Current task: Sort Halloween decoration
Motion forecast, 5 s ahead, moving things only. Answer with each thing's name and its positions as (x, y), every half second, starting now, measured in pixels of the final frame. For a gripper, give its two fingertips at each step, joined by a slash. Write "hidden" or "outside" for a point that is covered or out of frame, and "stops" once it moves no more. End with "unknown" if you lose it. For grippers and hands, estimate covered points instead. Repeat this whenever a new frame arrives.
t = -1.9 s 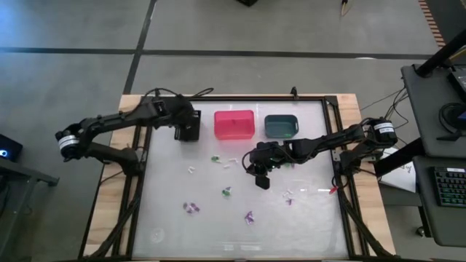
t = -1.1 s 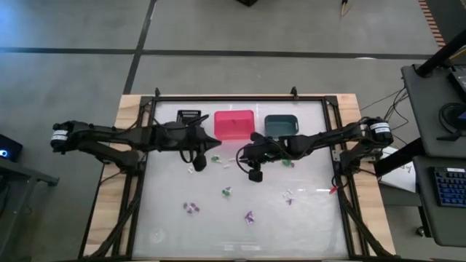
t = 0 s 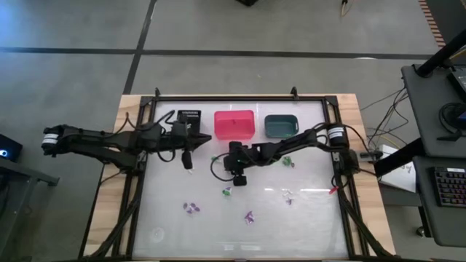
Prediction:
robot's left gripper: (211, 137)/(211, 137) (214, 138)/(214, 138) (204, 135)/(204, 135) (193, 133)/(193, 133) (190, 133)/(190, 133) (195, 139)/(195, 139) (194, 157)/(194, 157) (186, 182)/(186, 182) (177, 207)/(177, 207) (181, 203)/(181, 207) (184, 202)/(184, 207)
robot's right gripper: (226, 169)/(225, 165) (225, 167)/(225, 167) (206, 147)/(206, 147) (192, 124)/(192, 124) (189, 127)/(190, 124) (209, 132)/(209, 128) (229, 143)/(229, 140) (246, 154)/(246, 151) (250, 158)/(250, 155) (250, 162)/(250, 159) (250, 162)/(250, 159)

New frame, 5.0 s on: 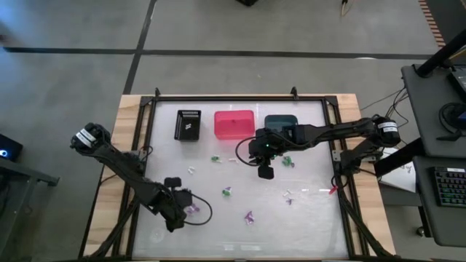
small purple decoration: hidden hidden hidden hidden hidden hidden (216, 164) (220, 146) (225, 122) hidden hidden
robot's left gripper: (184, 202)/(184, 207) (185, 202)/(186, 206) (185, 201)/(185, 206) (185, 201)/(185, 205) (184, 203)/(184, 203) (192, 194)/(192, 194) (209, 171)/(209, 171) (223, 149)/(223, 149) (225, 116)/(225, 116) stops
robot's right gripper: (250, 162)/(250, 159) (250, 162)/(250, 159) (250, 162)/(250, 159) (250, 162)/(250, 159) (250, 162)/(250, 159) (245, 165)/(245, 162) (235, 165)/(235, 162) (236, 159)/(236, 154) (250, 126)/(251, 122) (254, 111)/(256, 109) (253, 118)/(254, 116)

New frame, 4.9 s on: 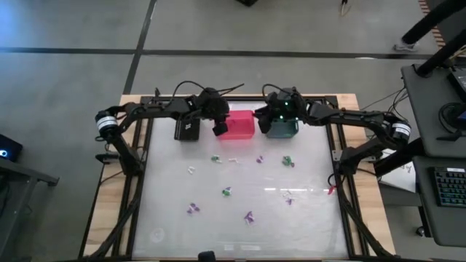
robot's left gripper: (228, 114)/(229, 116) (231, 126)/(231, 130) (229, 150)/(229, 154) (226, 157)/(225, 161) (227, 152)/(227, 156) (227, 150)/(227, 154) (227, 150)/(227, 154) (227, 149)/(227, 153) (227, 149)/(227, 153) (227, 149)/(227, 153) (223, 146)/(224, 150)
robot's right gripper: (253, 115)/(254, 112) (256, 142)/(257, 140) (276, 162)/(278, 161) (285, 164)/(287, 162) (281, 163)/(283, 161) (274, 158)/(276, 156) (285, 160)/(287, 158) (286, 164)/(288, 161) (285, 165)/(286, 163) (283, 164)/(283, 164) (266, 157)/(266, 157)

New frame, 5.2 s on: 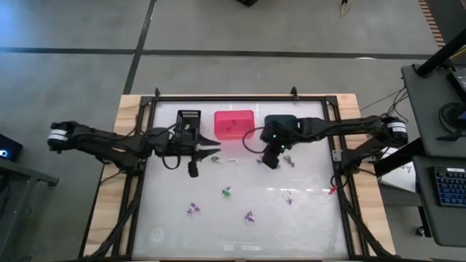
small green decoration: (278, 166) hidden hidden hidden (246, 145) (233, 113) (237, 109) (253, 111) (264, 123) (273, 133) (273, 133)
robot's left gripper: (220, 144)/(220, 149) (217, 145)/(217, 149) (217, 146)/(217, 150) (216, 143)/(216, 147) (205, 138)/(205, 143) (195, 126)/(196, 131) (199, 129)/(200, 133) (203, 119)/(204, 123) (199, 96)/(200, 99) (203, 95)/(204, 96) (201, 87)/(202, 88)
robot's right gripper: (263, 154)/(263, 154) (273, 167)/(273, 164) (277, 172)/(277, 165) (275, 166)/(275, 166) (249, 147)/(249, 147) (232, 114)/(233, 113) (236, 110)/(236, 109) (258, 116)/(258, 116) (282, 121)/(282, 121) (285, 126)/(285, 126) (276, 121)/(276, 121)

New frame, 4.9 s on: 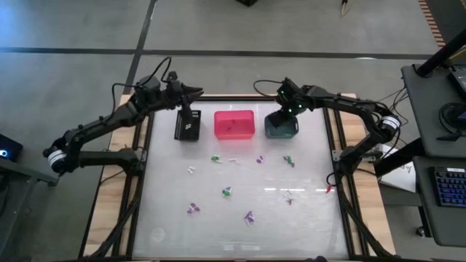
small green decoration: (273, 133) (273, 133) (273, 133) (273, 133) (273, 133) (273, 134) (272, 131) (270, 123) (271, 129) hidden hidden
robot's left gripper: (202, 89)/(203, 91) (198, 76)/(198, 77) (195, 69)/(196, 70) (197, 74)/(197, 75) (197, 80)/(198, 81) (197, 81)/(197, 82) (197, 81)/(197, 82) (197, 81)/(197, 82) (197, 82)/(197, 83) (198, 85)/(198, 86) (211, 126)/(211, 128)
robot's right gripper: (277, 120)/(277, 120) (278, 125)/(278, 125) (276, 118)/(276, 118) (277, 117)/(277, 113) (280, 119)/(280, 115) (281, 117)/(281, 114) (280, 118)/(280, 118) (277, 109)/(277, 109) (276, 115)/(276, 115) (277, 115)/(277, 113) (276, 112)/(279, 108)

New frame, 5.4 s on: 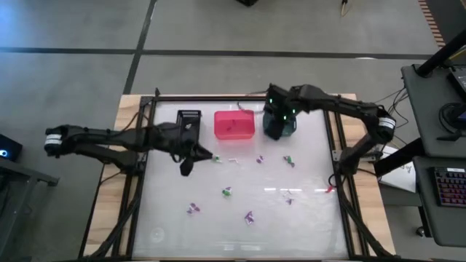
robot's left gripper: (212, 156)/(212, 157) (199, 171)/(199, 173) (191, 179)/(190, 181) (191, 175)/(190, 177) (190, 174)/(190, 175) (190, 171)/(190, 173) (190, 171)/(190, 174) (192, 176)/(192, 176) (214, 160)/(214, 160) (197, 119)/(197, 119) (191, 117)/(191, 118)
robot's right gripper: (272, 130)/(274, 126) (264, 158)/(266, 154) (259, 161)/(260, 158) (257, 162)/(258, 159) (256, 162)/(256, 159) (255, 162)/(255, 159) (255, 162)/(255, 159) (255, 163)/(255, 160) (235, 160)/(234, 156) stops

